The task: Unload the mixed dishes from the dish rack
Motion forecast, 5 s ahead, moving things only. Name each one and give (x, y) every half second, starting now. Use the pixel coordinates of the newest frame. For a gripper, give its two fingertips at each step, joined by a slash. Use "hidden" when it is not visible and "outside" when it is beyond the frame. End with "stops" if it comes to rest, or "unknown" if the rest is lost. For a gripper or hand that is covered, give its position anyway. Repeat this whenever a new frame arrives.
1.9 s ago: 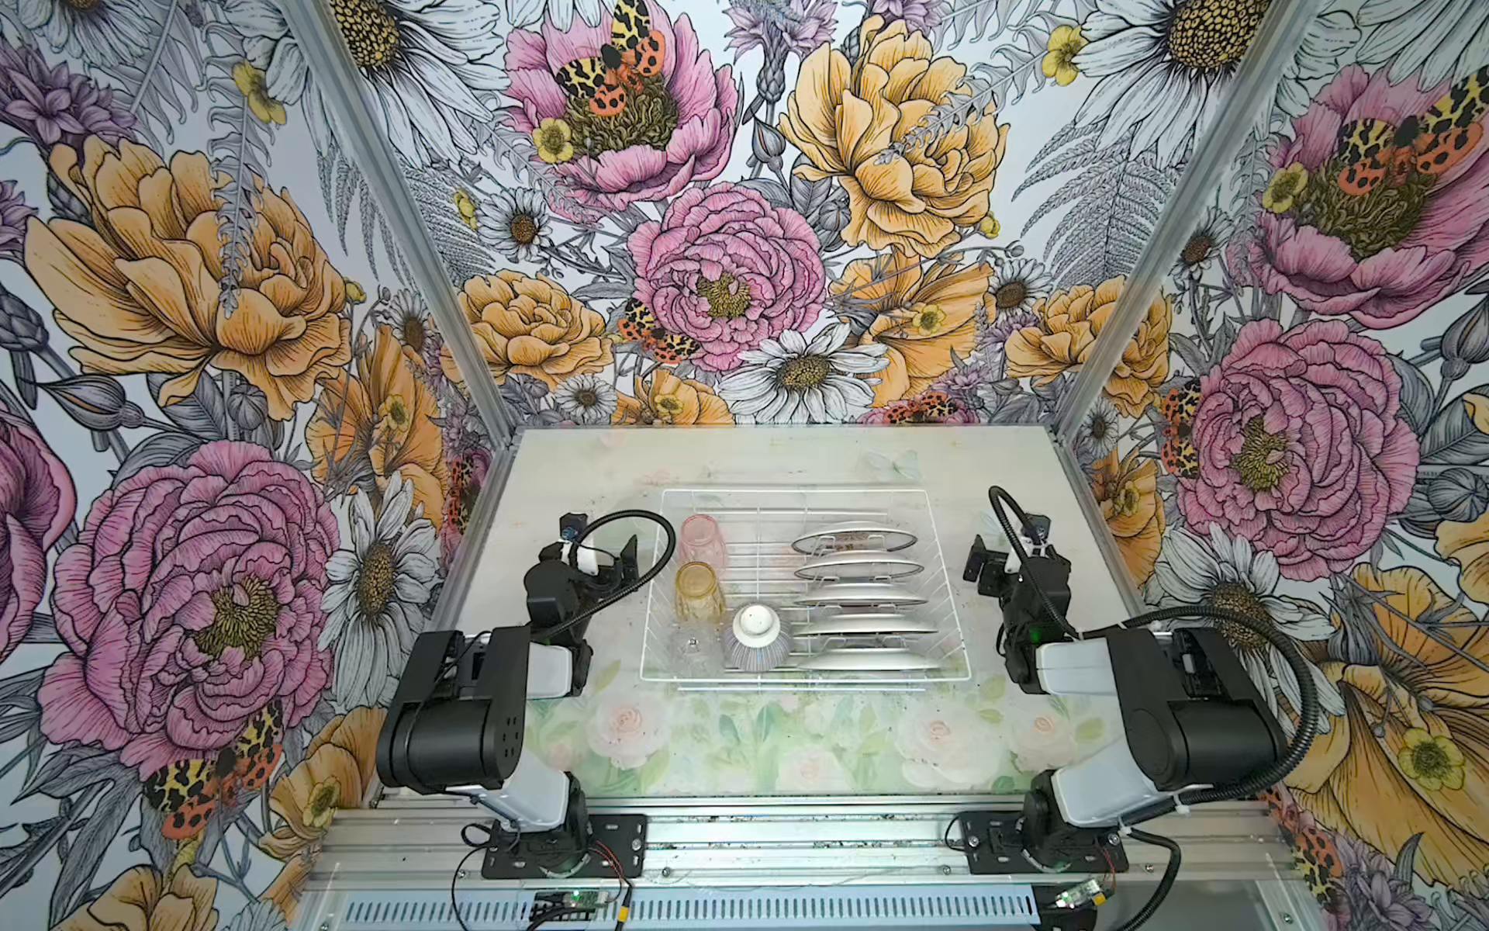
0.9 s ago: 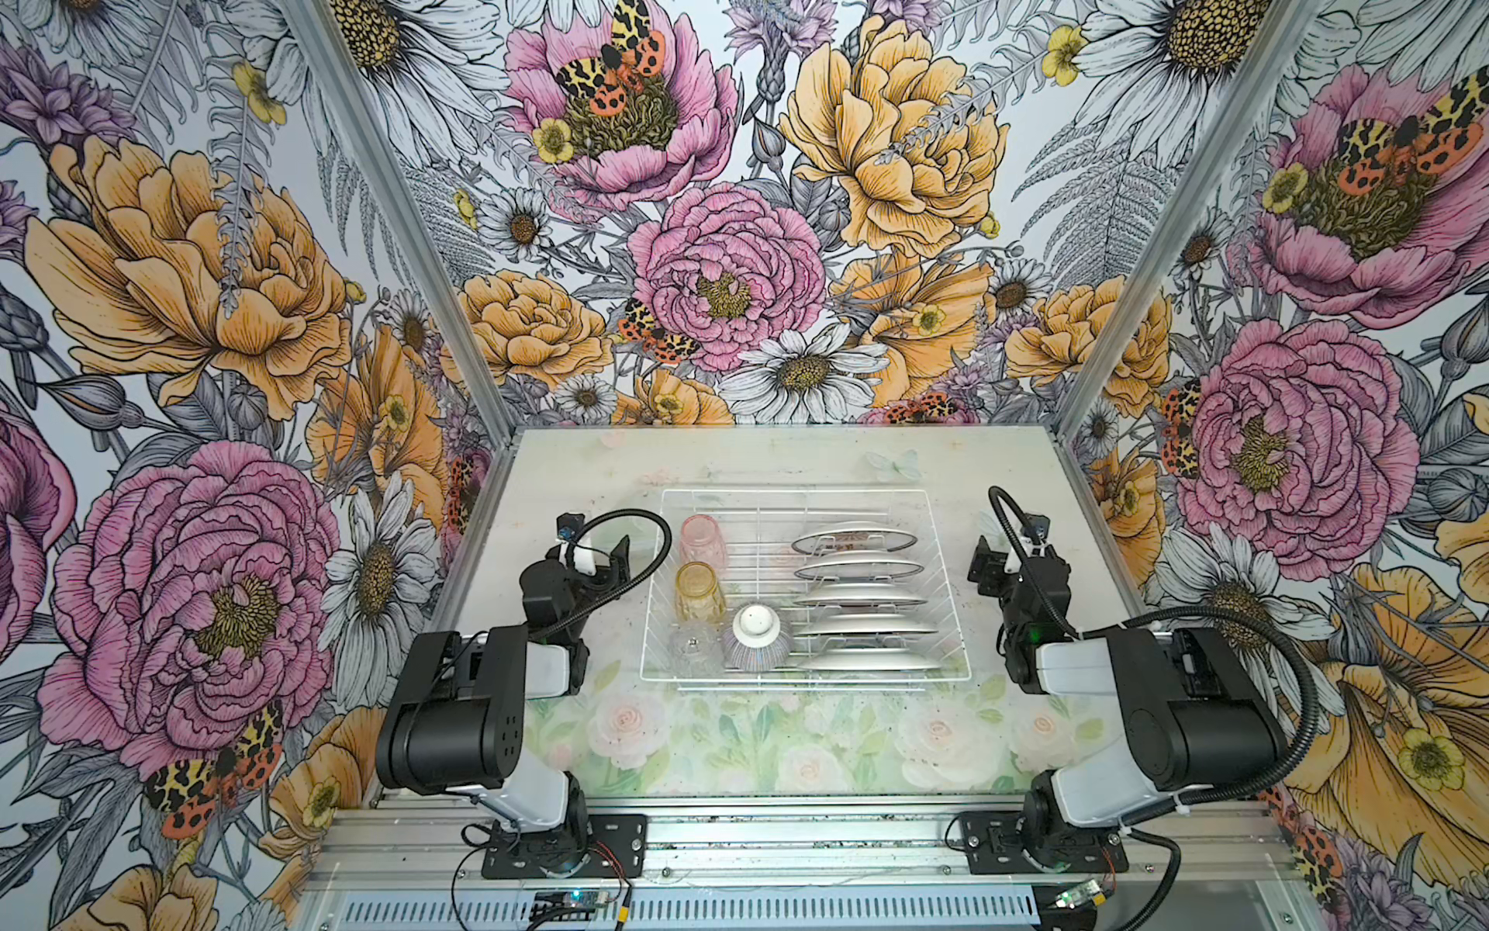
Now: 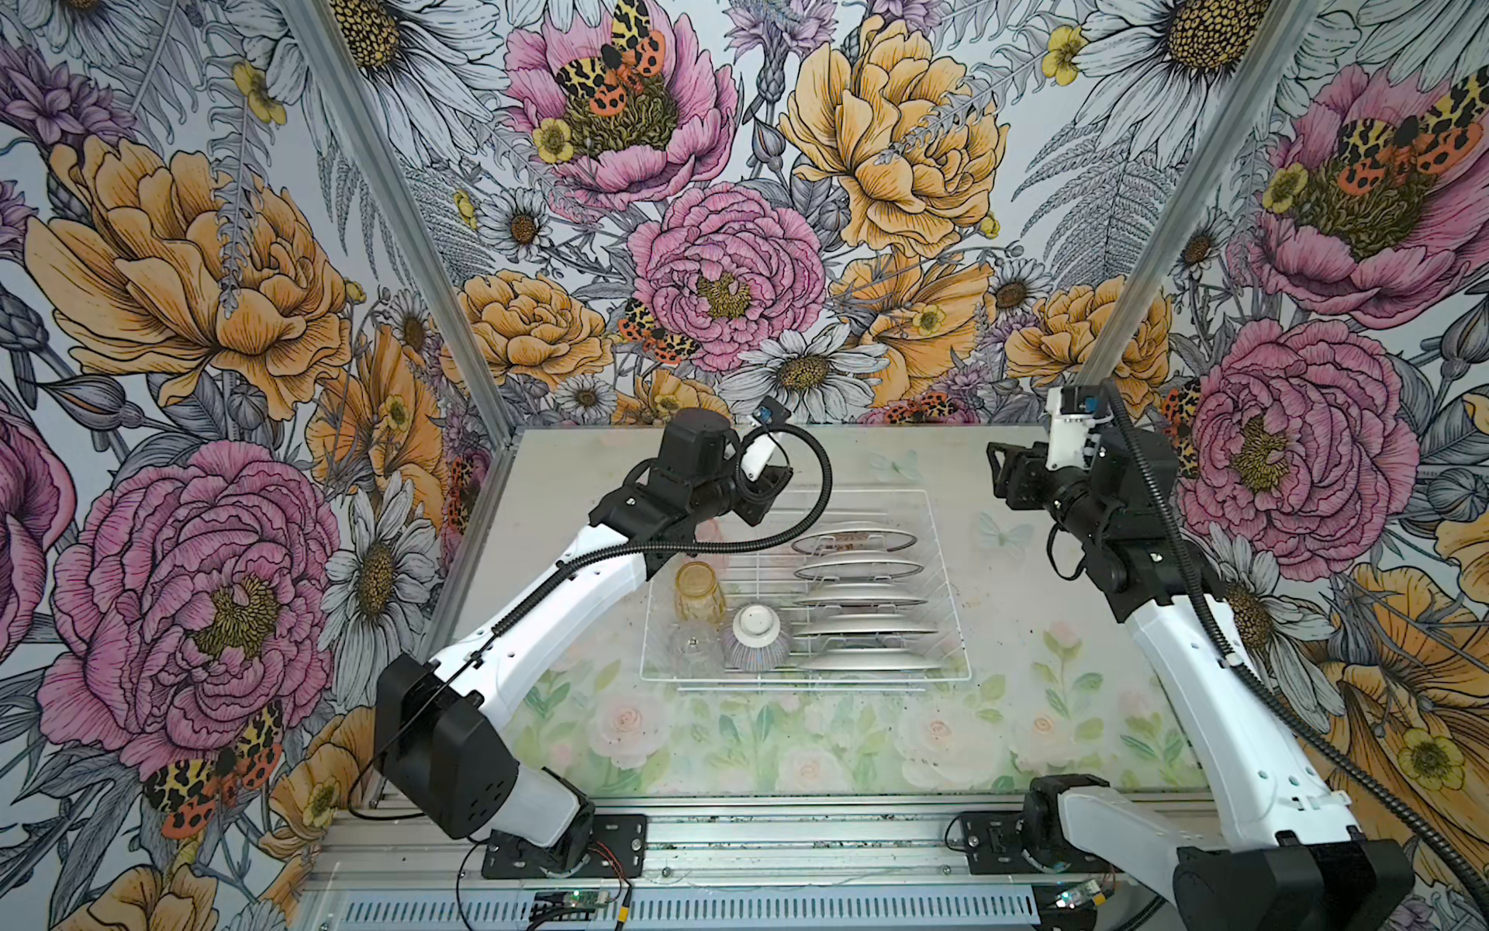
plate with orange sunburst pattern: (854, 542) (854, 542) (854, 542) (854, 542) (854, 542) (855, 540) (856, 533) (853, 452) (861, 423) (877, 429) (894, 433)
robot's left gripper: (771, 457)/(789, 471) (843, 509)/(851, 525) (846, 517)/(852, 536) (843, 517)/(848, 534) (838, 508)/(840, 513) (842, 504)/(843, 507) (839, 501)/(840, 504) (825, 439)/(826, 442) (797, 406)/(800, 408) (821, 429)/(823, 429) (840, 429)/(842, 430)
robot's right gripper: (992, 446)/(1034, 446) (955, 486)/(990, 485) (954, 479)/(989, 478) (953, 479)/(989, 479) (953, 480)/(989, 479) (953, 481)/(989, 481) (953, 484)/(990, 484) (965, 480)/(1003, 480) (946, 480)/(973, 480) (934, 460)/(947, 463) (940, 444)/(944, 446)

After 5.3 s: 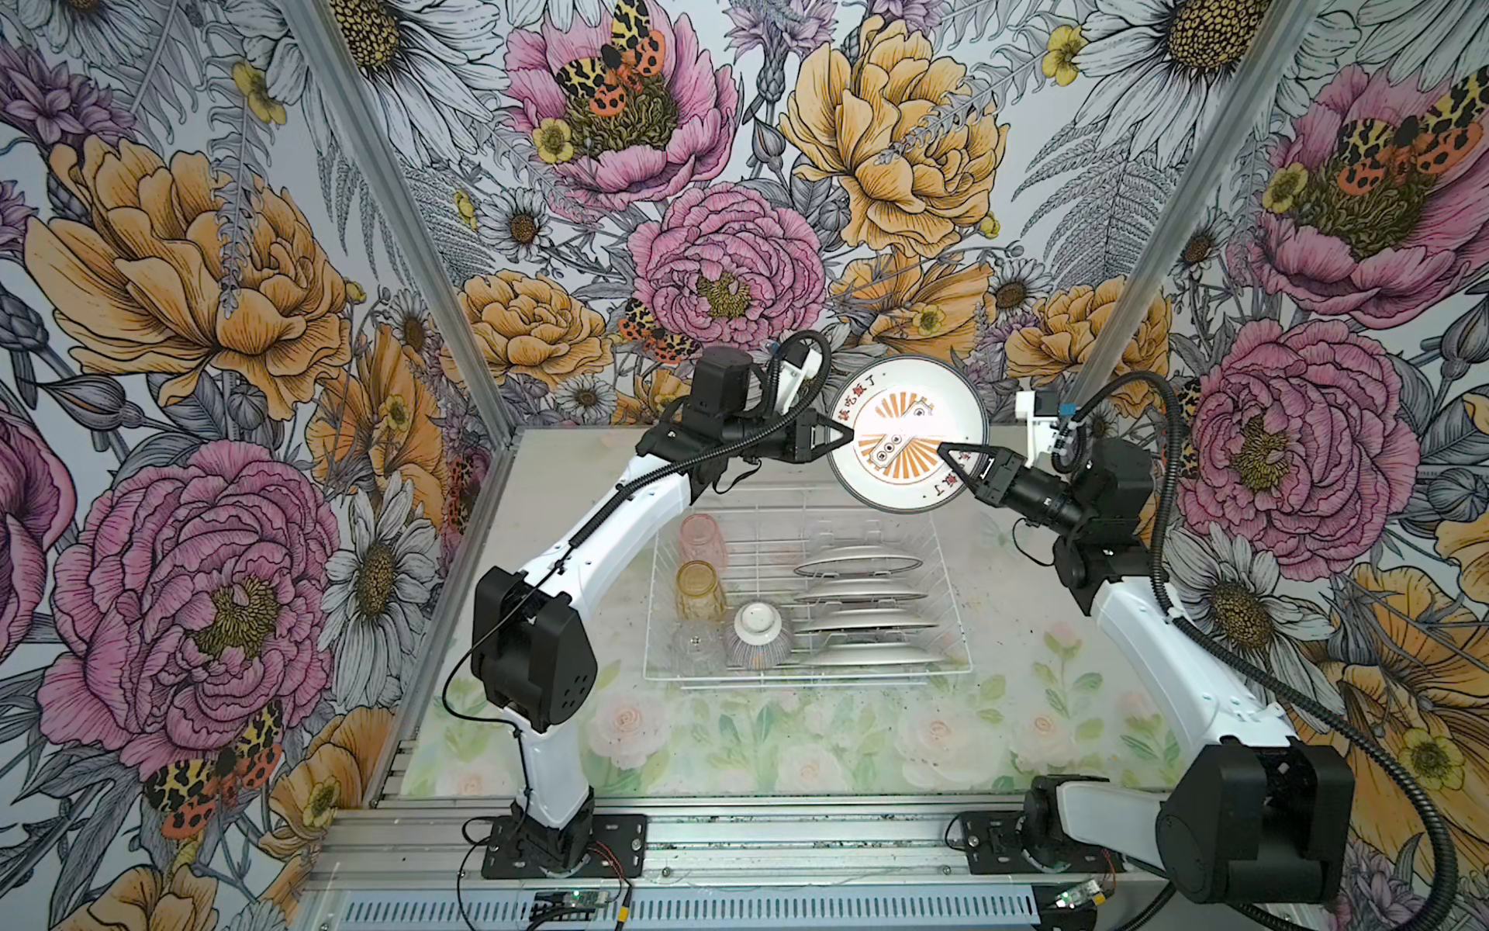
plate with orange sunburst pattern: (905, 433) (940, 421) (1037, 474) (1009, 529) (992, 540) stops
robot's left gripper: (851, 436)/(853, 436) (848, 442)/(859, 445) (808, 467)/(823, 476) (798, 480)/(813, 489) (800, 482)/(814, 492) (798, 485)/(813, 495) (799, 490)/(813, 500) (827, 532)/(839, 548) (847, 536)/(858, 561) (859, 544)/(867, 567) (851, 546)/(854, 558)
robot's right gripper: (942, 446)/(943, 446) (972, 439)/(973, 440) (1079, 493)/(1080, 496) (1032, 552)/(1034, 555) (1017, 552)/(1020, 556) (1011, 569)/(1020, 583) (1012, 574)/(1028, 595) (1044, 558)/(1069, 579) (1033, 544)/(1060, 563) stops

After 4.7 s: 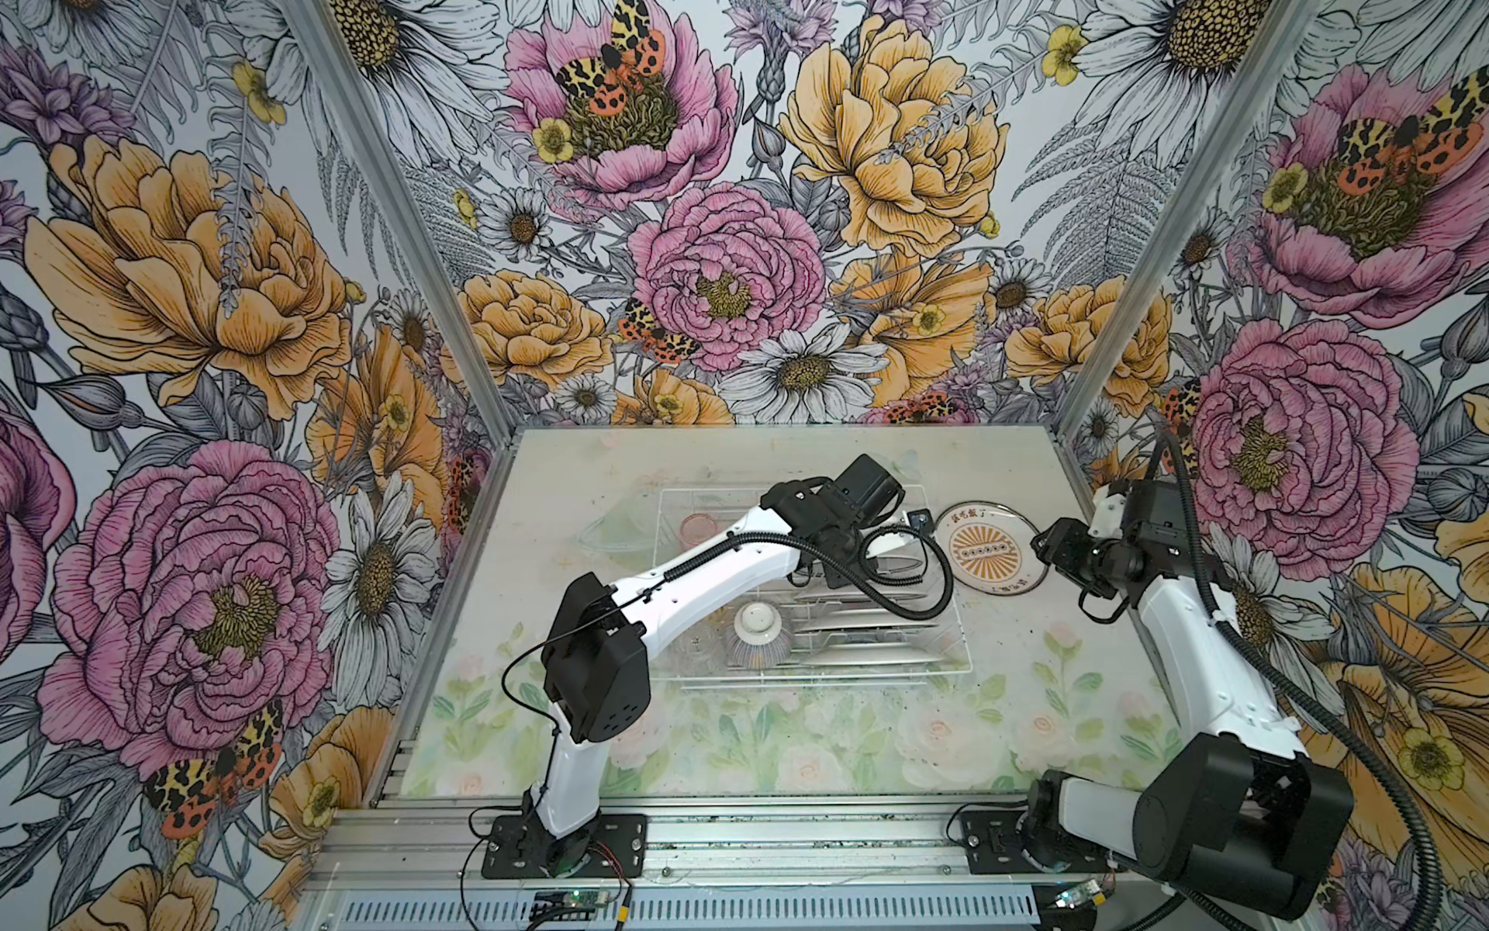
white plate with red characters: (859, 568) (859, 568) (860, 552) (861, 536) (850, 475) (869, 433) (889, 428) (903, 434) (910, 448) (933, 445) (1011, 481)
robot's left gripper: (857, 546)/(862, 564) (852, 543)/(853, 552) (850, 540)/(851, 544) (846, 514)/(848, 518) (820, 467)/(823, 470) (829, 435)/(832, 437) (844, 432)/(846, 432) (856, 438)/(858, 438) (871, 458)/(873, 458) (861, 457)/(873, 459) (795, 468)/(812, 474)
robot's right gripper: (1035, 542)/(1062, 560) (1034, 542)/(1062, 560) (1033, 542)/(1061, 560) (1033, 541)/(1060, 558) (1023, 530)/(1048, 545) (956, 504)/(972, 506) (947, 474)/(955, 476) (949, 456)/(954, 459) (946, 456)/(947, 457) (954, 456)/(955, 457) (1055, 487)/(1057, 490)

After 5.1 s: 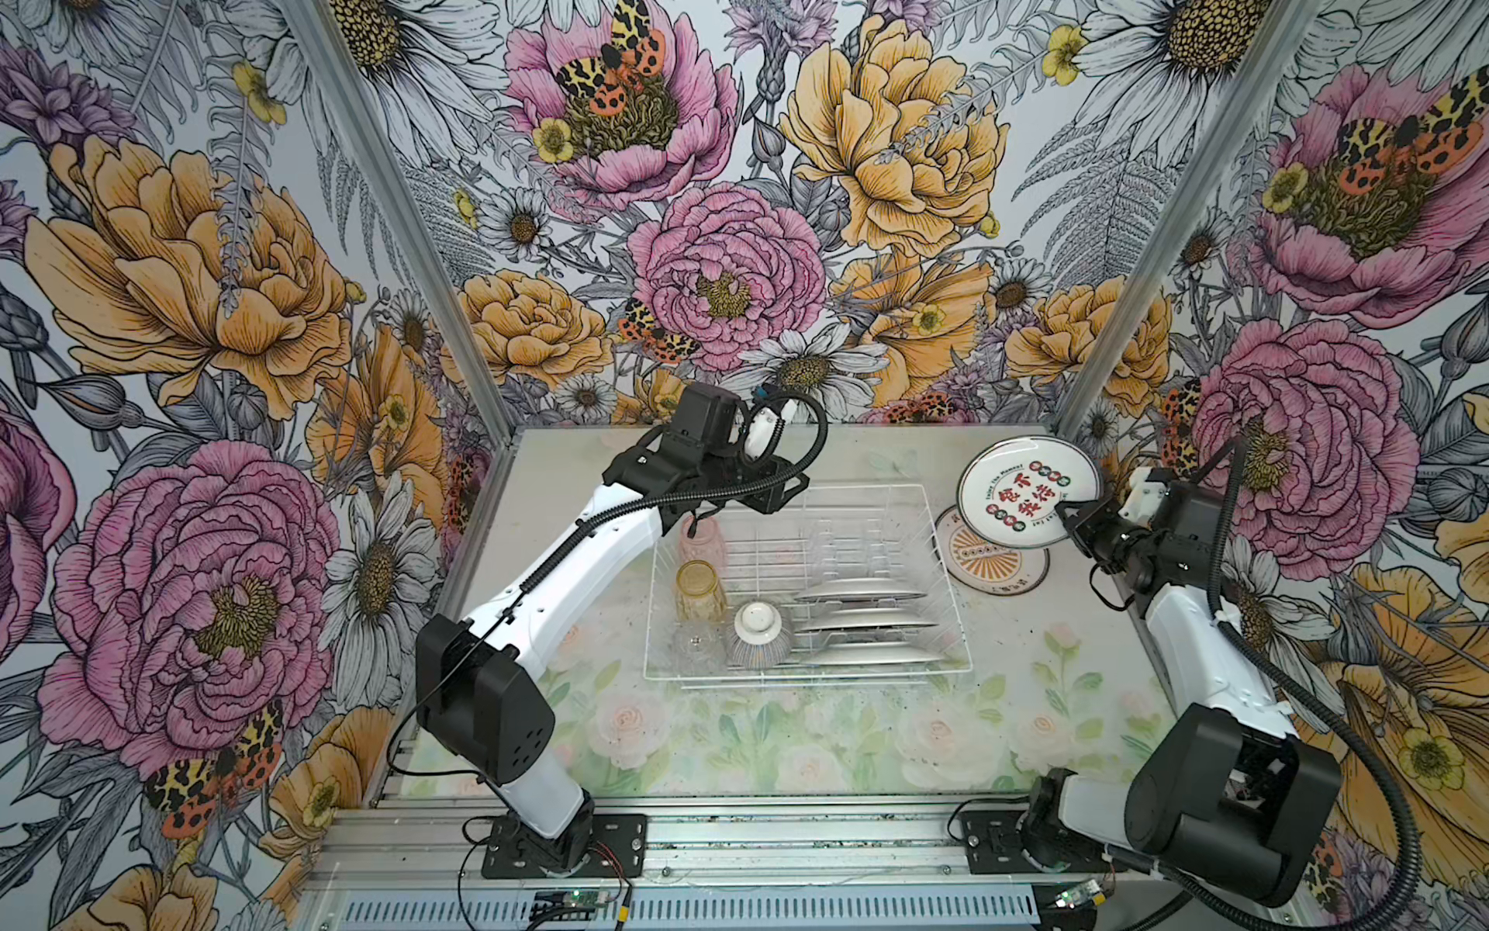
white plate with red characters: (1028, 491) (1014, 545) (1010, 550) (1008, 553) (1004, 556) (1001, 556) (993, 552) stops
robot's left gripper: (789, 476)/(807, 483) (783, 479)/(801, 487) (783, 480)/(801, 487) (785, 480)/(802, 487) (789, 478)/(806, 486) (790, 479)/(807, 487) (790, 482)/(807, 490) (811, 507)/(826, 520) (856, 565)/(866, 588) (863, 583)/(870, 607) (855, 583)/(860, 602)
robot's right gripper: (1058, 505)/(1060, 508) (1044, 554)/(1047, 558) (1039, 563)/(1042, 567) (1035, 563)/(1037, 566) (1025, 561)/(1039, 581) (1028, 575)/(1049, 598) (1022, 564)/(1048, 591) (1020, 559)/(1049, 587) (1030, 535)/(1060, 563) (1030, 523)/(1059, 550) (1030, 522)/(1059, 549)

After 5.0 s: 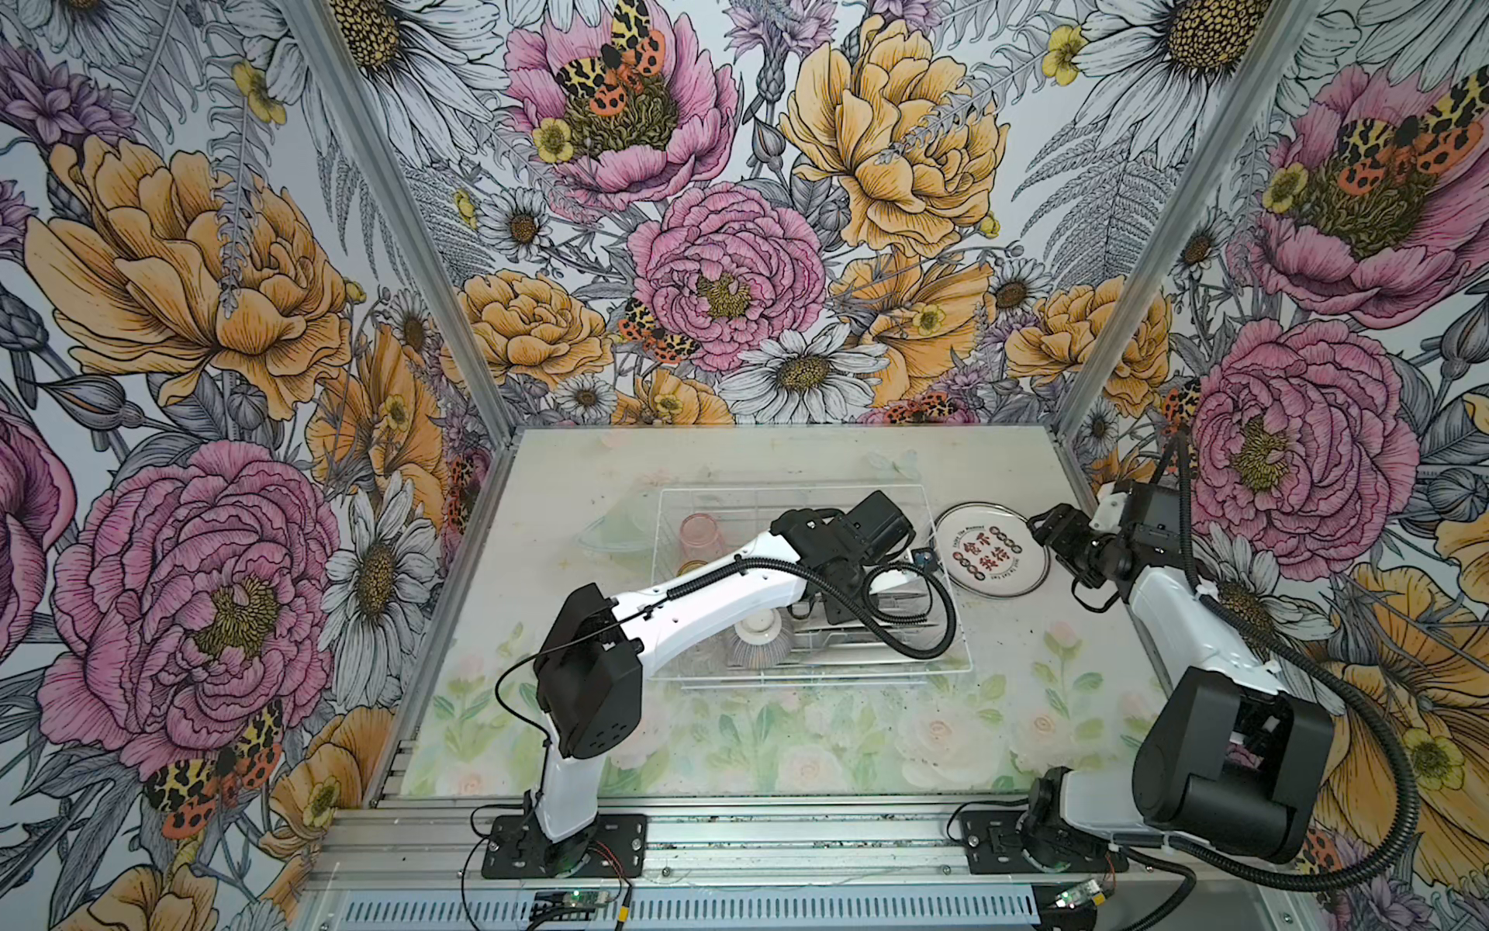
white plate with red characters: (861, 594) (861, 594) (861, 594) (861, 573) (835, 489) (851, 441) (871, 416) (885, 421) (898, 431) (920, 428) (977, 455)
robot's left gripper: (855, 583)/(860, 602) (853, 562)/(857, 578) (851, 563)/(851, 567) (848, 545)/(849, 549) (810, 482)/(813, 486) (813, 444)/(816, 445) (831, 427)/(833, 427) (846, 434)/(847, 433) (858, 443)/(860, 443) (854, 444)/(863, 443) (813, 456)/(828, 462)
robot's right gripper: (1030, 522)/(1059, 549) (1028, 524)/(1056, 551) (1027, 525)/(1055, 552) (1025, 525)/(1053, 552) (1011, 516)/(1038, 539) (963, 491)/(982, 502) (941, 461)/(953, 467) (927, 451)/(935, 455) (928, 442)/(929, 442) (932, 439)/(933, 440) (1043, 467)/(1045, 470)

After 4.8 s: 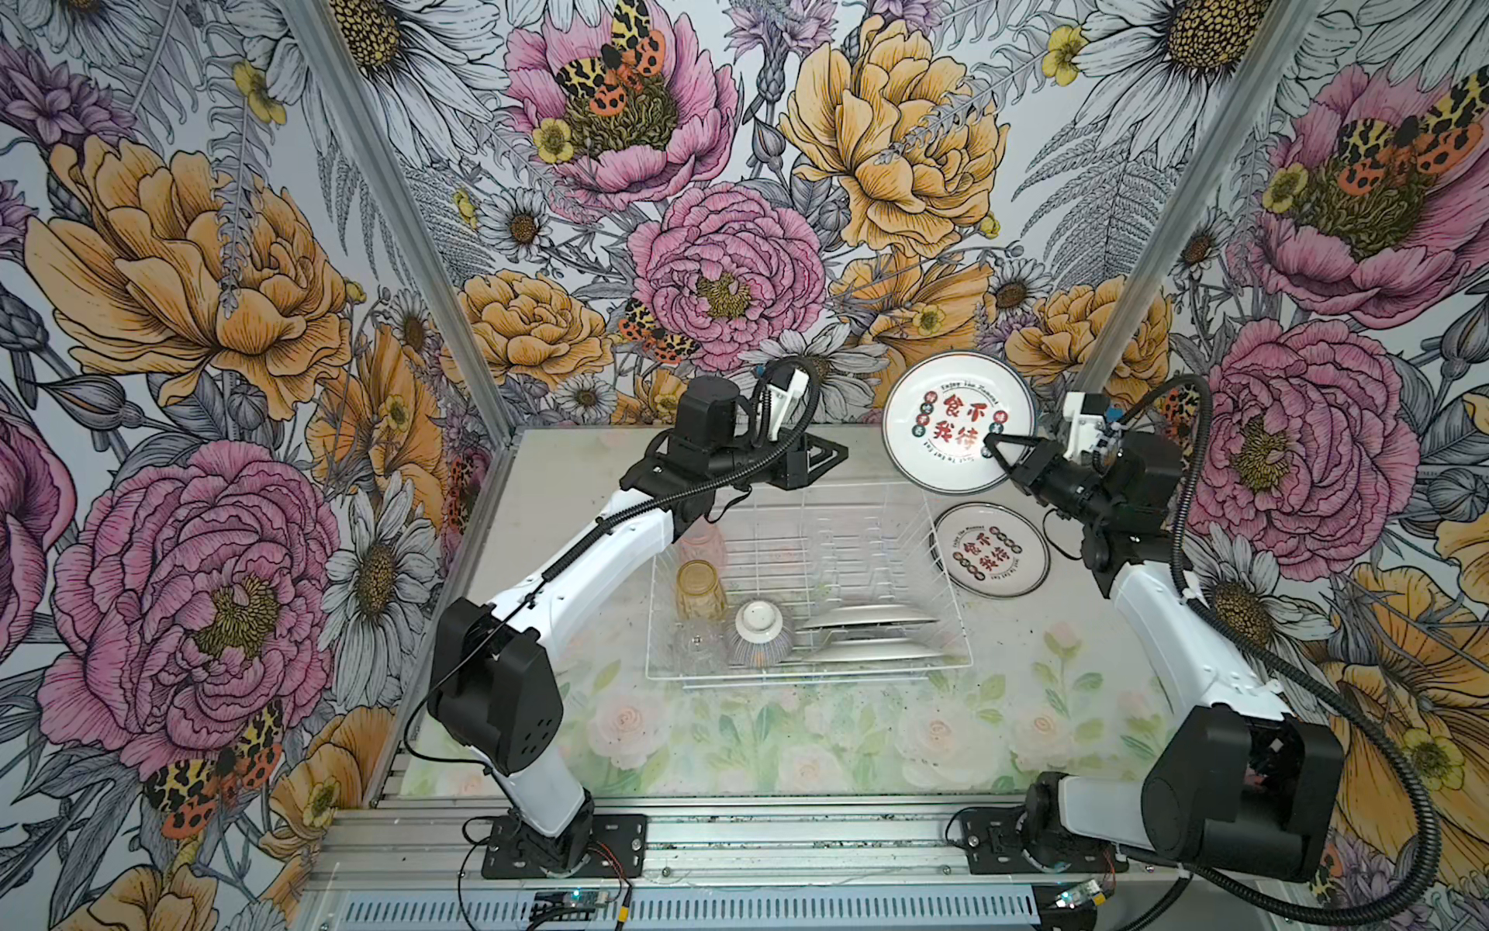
white plate with red characters: (959, 424) (1003, 502) (1016, 544) (1011, 553) (1009, 556) (1005, 559) (999, 554) (992, 549) stops
robot's left gripper: (833, 450)/(847, 453) (793, 468)/(810, 475) (791, 472)/(809, 480) (792, 475)/(809, 483) (792, 476)/(809, 483) (791, 478)/(808, 486) (791, 478)/(808, 486) (789, 485)/(806, 493) (822, 525)/(836, 540) (860, 575)/(871, 606) (869, 595)/(876, 622)
robot's right gripper: (987, 437)/(989, 439) (1061, 527)/(1063, 531) (1041, 561)/(1044, 565) (1034, 566)/(1037, 570) (1030, 563)/(1041, 578) (1030, 567)/(1049, 592) (1011, 563)/(1041, 595) (1005, 553)/(1037, 585) (1020, 547)/(1054, 579) (1017, 523)/(1055, 552) (1017, 520)/(1055, 549)

